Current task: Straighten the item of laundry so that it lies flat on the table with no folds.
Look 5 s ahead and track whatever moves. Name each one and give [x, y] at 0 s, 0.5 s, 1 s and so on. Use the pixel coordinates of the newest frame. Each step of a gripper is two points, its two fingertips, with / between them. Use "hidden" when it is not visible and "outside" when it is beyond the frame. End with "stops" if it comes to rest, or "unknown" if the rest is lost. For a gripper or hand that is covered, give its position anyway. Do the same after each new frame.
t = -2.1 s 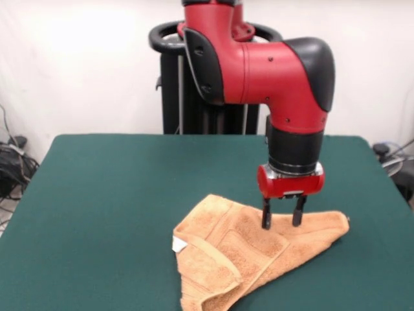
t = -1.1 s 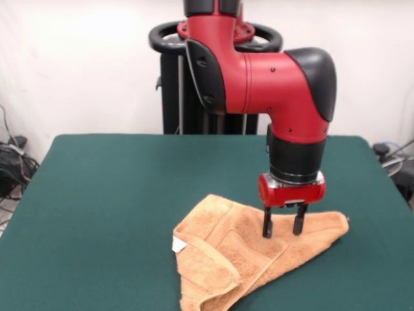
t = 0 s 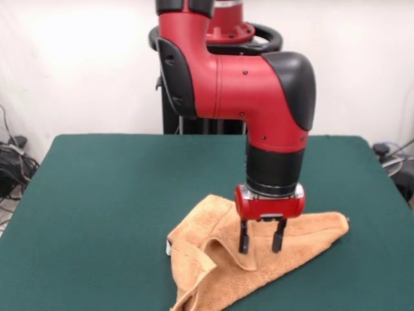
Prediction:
gripper: [275, 251]/[252, 253] [271, 255]/[247, 257] [270, 260]/[246, 261] [259, 266]/[234, 266] [247, 265]/[222, 265] [247, 254]/[222, 254] [253, 241]/[229, 241] [266, 236]/[243, 237] stops

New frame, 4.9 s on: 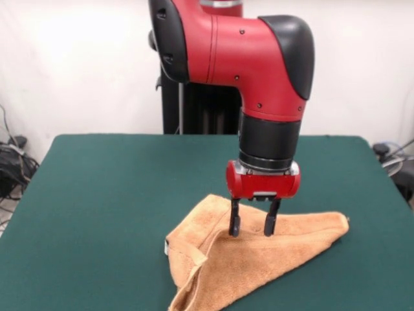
gripper: [266, 234]/[243, 235] [268, 231]/[245, 231] [264, 203]/[241, 203] [261, 199]/[238, 199] [257, 199]/[236, 197] [249, 210]/[228, 208] [256, 220]/[236, 219] [268, 223]/[248, 222] [272, 224]/[252, 224] [269, 234]/[249, 233] [270, 236]/[249, 235]

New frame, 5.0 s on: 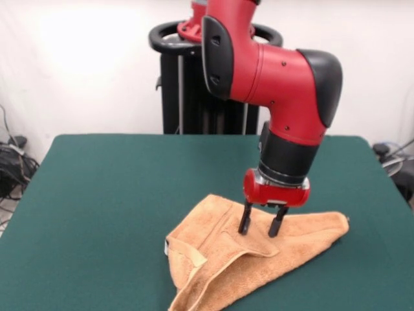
orange towel: [240, 249] [241, 249] [241, 250] [241, 250] [241, 250] [241, 250] [241, 248] [245, 237] [249, 209] [220, 163] [205, 207]
gripper: [270, 236]/[249, 235] [272, 244]/[251, 242] [273, 246]/[253, 245] [274, 247]/[253, 245] [265, 247]/[265, 247] [265, 246]/[265, 246] [269, 213]/[269, 213] [268, 167]/[268, 167] [257, 130]/[257, 130] [257, 42]/[257, 42] outside

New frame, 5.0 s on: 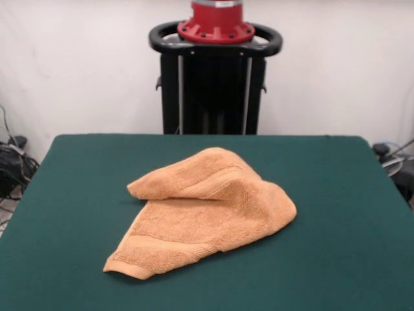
gripper: outside outside outside [215, 66]/[182, 63] [219, 89]/[190, 87] [230, 105]/[202, 103] [217, 130]/[190, 129] [201, 153]/[173, 152] [201, 166]/[173, 166] [187, 186]/[158, 186] [183, 223]/[153, 224]

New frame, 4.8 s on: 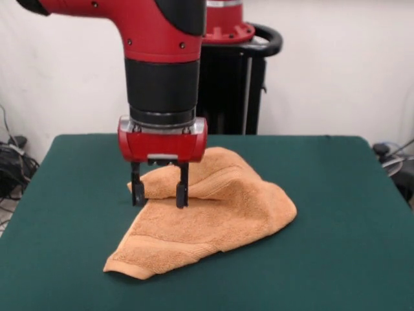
gripper: [181, 205]/[151, 205] [189, 239]/[159, 241] [193, 258]/[164, 260] [167, 265]/[137, 268] [134, 255]/[103, 258] [128, 244]/[96, 248] [136, 238]/[105, 241] [149, 244]/[119, 248] [164, 266]/[135, 271] [171, 273]/[144, 278] [147, 270]/[120, 274]

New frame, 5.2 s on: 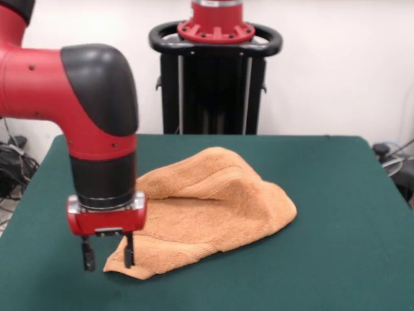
orange towel: [204, 213] [204, 213] [204, 213] [204, 213] [203, 213] [201, 215] [199, 217] [199, 218] [198, 213] [173, 200] [119, 178]
gripper: [130, 267]/[103, 271] [109, 263]/[81, 266] [127, 255]/[101, 258] [147, 246]/[123, 250] [150, 259]/[127, 263] [149, 261]/[126, 266] [135, 268]/[133, 268] [134, 268]/[134, 268] [134, 231]/[134, 231] [125, 132]/[125, 132] [120, 52]/[120, 52]

